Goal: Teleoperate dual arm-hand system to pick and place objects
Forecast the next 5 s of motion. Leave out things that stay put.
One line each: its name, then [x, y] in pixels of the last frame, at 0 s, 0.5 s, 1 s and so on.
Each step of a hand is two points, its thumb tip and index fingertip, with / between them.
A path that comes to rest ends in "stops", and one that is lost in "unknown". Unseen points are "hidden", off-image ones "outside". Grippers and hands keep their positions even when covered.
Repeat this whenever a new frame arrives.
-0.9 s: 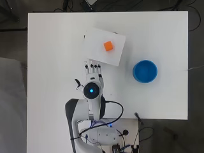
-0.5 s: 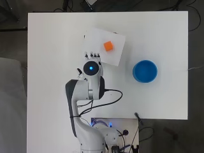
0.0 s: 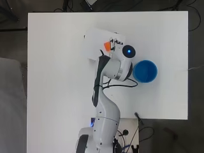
orange cube: [108, 46] [108, 46] [108, 46] [106, 48] [109, 47] [129, 57] [145, 66] [143, 70] hidden hidden [144, 72]
five-fingered robot hand: [100, 50]/[111, 38] [95, 46]/[105, 33] [101, 44]/[112, 33] [104, 51]/[109, 42] [104, 50]/[112, 40] [124, 58]/[133, 51] [139, 66]/[149, 61] [137, 69]/[149, 65] [137, 61]/[155, 56] [128, 53]/[146, 43] [103, 57]/[120, 43]

